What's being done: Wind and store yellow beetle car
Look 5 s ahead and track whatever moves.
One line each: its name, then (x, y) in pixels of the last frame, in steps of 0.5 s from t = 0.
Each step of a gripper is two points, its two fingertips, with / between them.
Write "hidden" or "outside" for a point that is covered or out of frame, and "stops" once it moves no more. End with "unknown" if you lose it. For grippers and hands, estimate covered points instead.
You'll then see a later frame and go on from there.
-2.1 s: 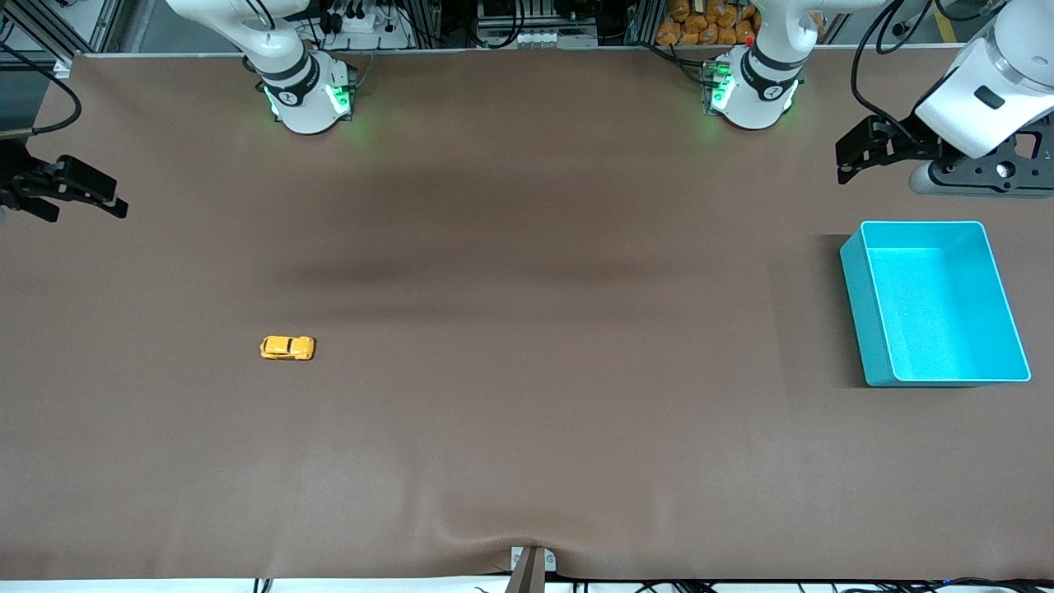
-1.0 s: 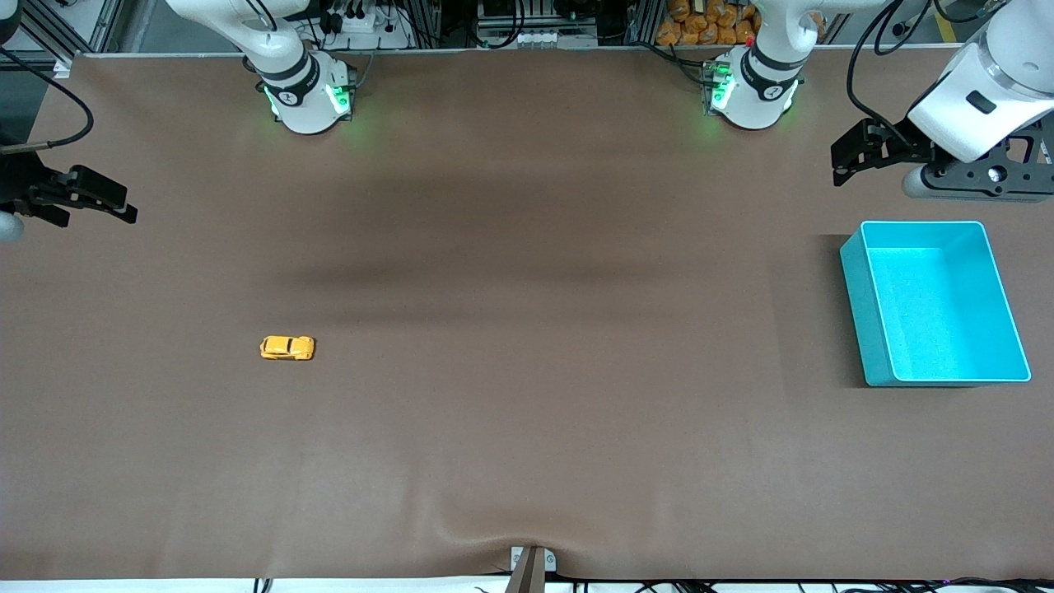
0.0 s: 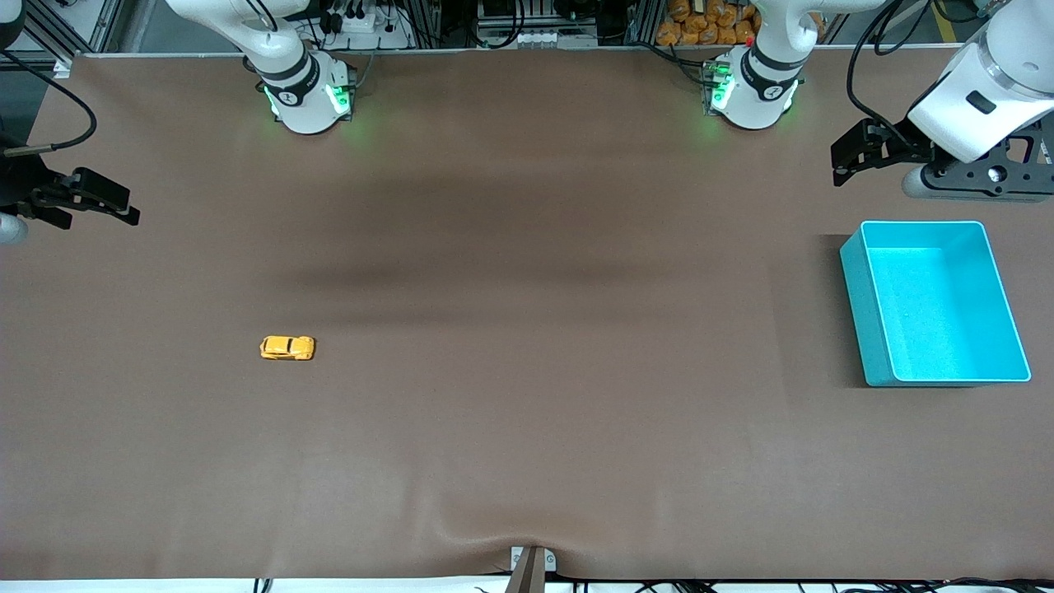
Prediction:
robot's right gripper: (72, 223)/(135, 219) (72, 225)/(134, 221) (70, 228)/(133, 224) (63, 228)/(127, 224) (58, 228)/(122, 224) (53, 228)/(119, 224) (67, 233)/(132, 228) (78, 241)/(143, 234) (90, 261)/(155, 237) (151, 303)/(194, 255) (207, 328)/(228, 279)

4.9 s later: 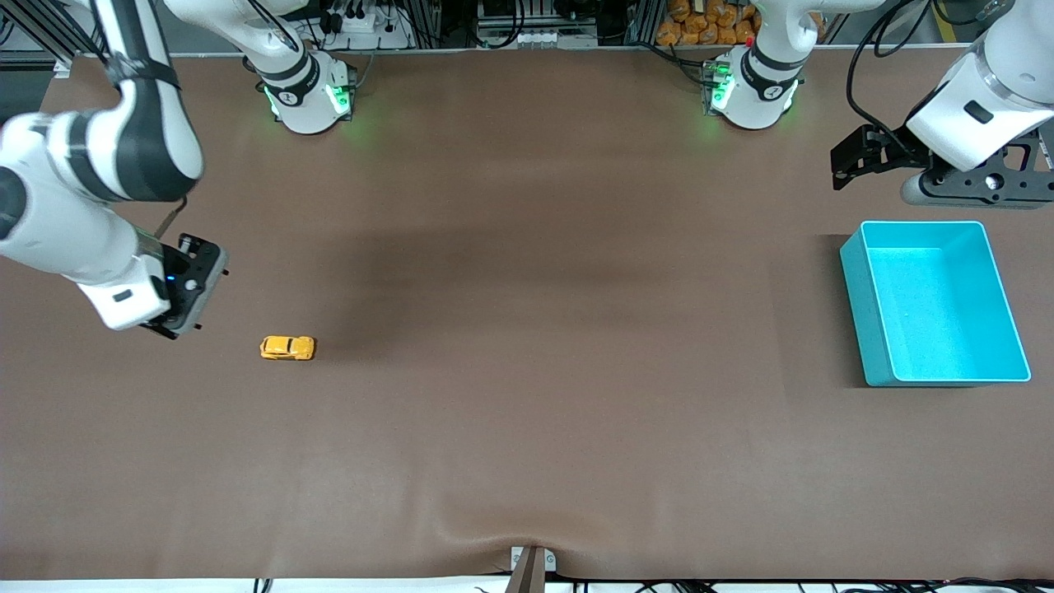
yellow beetle toy car: (288, 348) (288, 348) (288, 348) (288, 348) (288, 348) (288, 348) (285, 348) (269, 349) (243, 349) (217, 349) (196, 350)
robot's right gripper: (196, 323)/(221, 274) (235, 341)/(246, 298) (261, 359)/(268, 321) (275, 364)/(281, 326) (280, 366)/(285, 330) (284, 359)/(287, 339) (283, 359)/(286, 339) (267, 359)/(271, 339) (244, 358)/(248, 338) (216, 359)/(219, 339) (186, 361)/(190, 340)

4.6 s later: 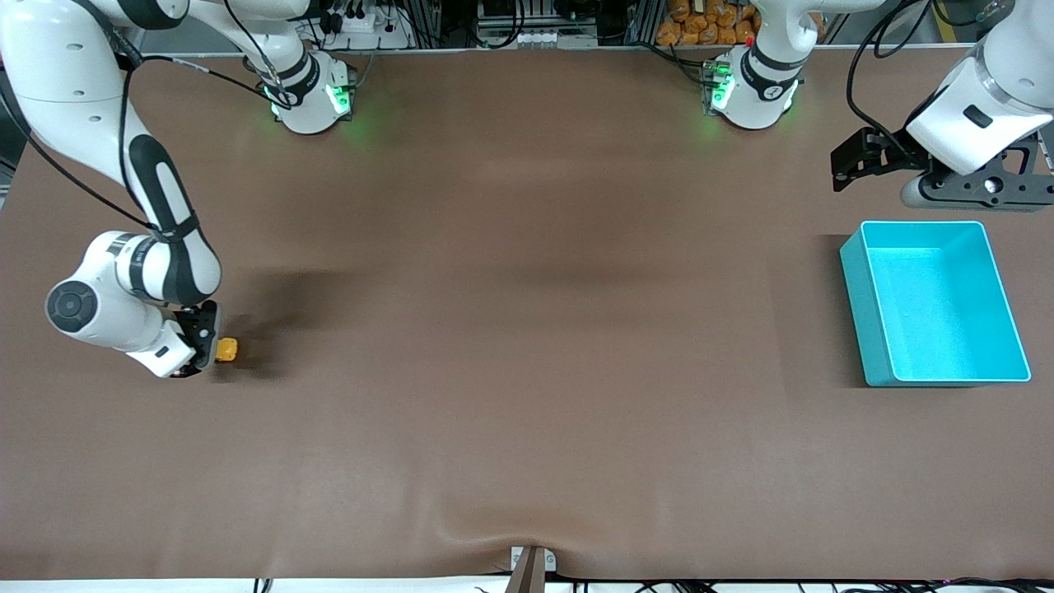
yellow beetle toy car: (211, 349) (190, 350) (170, 351) (167, 351) (341, 352) (600, 335) (818, 311) stops
robot's left gripper: (838, 185)/(910, 188) (838, 185)/(910, 188) (839, 185)/(910, 188) (840, 185)/(911, 188) (836, 184)/(907, 188) (837, 187)/(908, 190) (836, 189)/(906, 192) (825, 203)/(892, 201) (816, 249)/(874, 241) (804, 278)/(851, 259) (794, 298)/(832, 270)
robot's right gripper: (208, 359)/(211, 339) (180, 361)/(184, 341) (163, 360)/(167, 340) (151, 363)/(157, 337) (116, 377)/(126, 331) (107, 374)/(119, 327) (74, 383)/(92, 335) (7, 400)/(46, 350) outside/(37, 347) outside/(52, 335) outside/(53, 332)

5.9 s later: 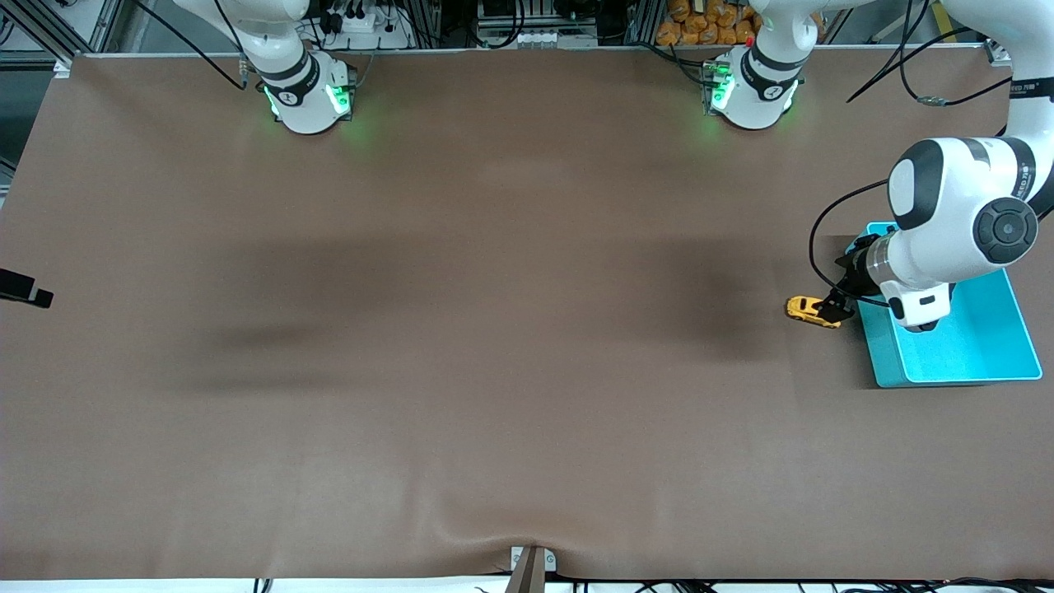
yellow beetle toy car: (814, 311) (814, 311) (814, 311) (814, 311) (814, 311) (814, 311) (811, 309) (827, 300) (881, 281) (916, 282) (947, 286)
robot's left gripper: (819, 307)/(839, 265) (846, 311)/(856, 269) (833, 309)/(841, 270) (825, 317)/(832, 279) (815, 319)/(823, 282) (813, 323)/(820, 289) (813, 322)/(815, 303) (813, 310)/(817, 291) (866, 290)/(875, 272) (924, 280)/(939, 265) (933, 289)/(953, 280)
robot's right gripper: outside/(48, 301) outside/(47, 301) outside/(43, 299) outside/(32, 266) outside/(43, 223) outside/(62, 208) (43, 205)/(110, 204) (55, 204)/(121, 202) (67, 205)/(134, 202) stops

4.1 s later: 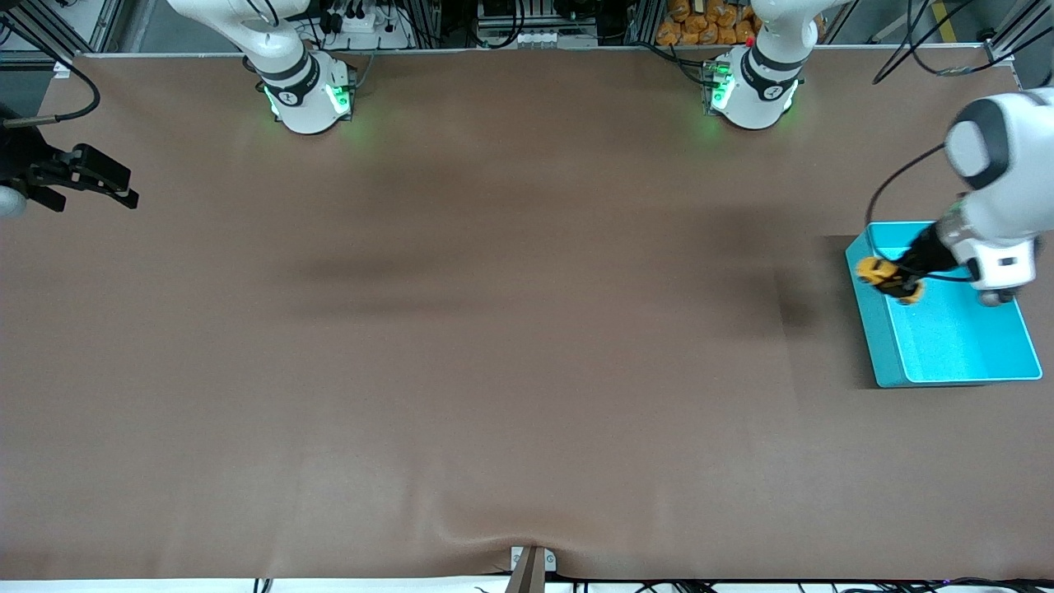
yellow beetle toy car: (889, 278) (921, 282) (951, 287) (955, 297) (940, 306) (932, 308) stops
robot's left gripper: (882, 289)/(892, 270) (924, 281)/(940, 267) (938, 291)/(957, 282) (948, 298)/(968, 295) (924, 305)/(945, 305) (919, 308)/(949, 308) (943, 313)/(991, 313) (956, 293)/(1013, 295) (921, 266)/(981, 261) (928, 247)/(987, 237) (915, 234)/(976, 223)

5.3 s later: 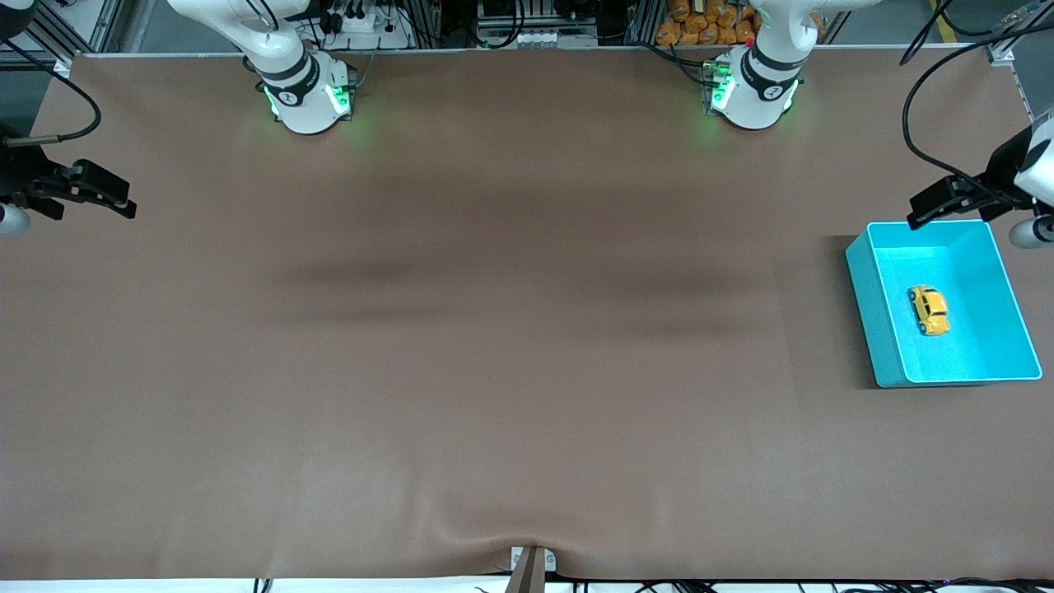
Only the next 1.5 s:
robot's left gripper: (912, 223)/(977, 215) (919, 195)/(986, 191) (921, 176)/(991, 176) (909, 166)/(981, 172)

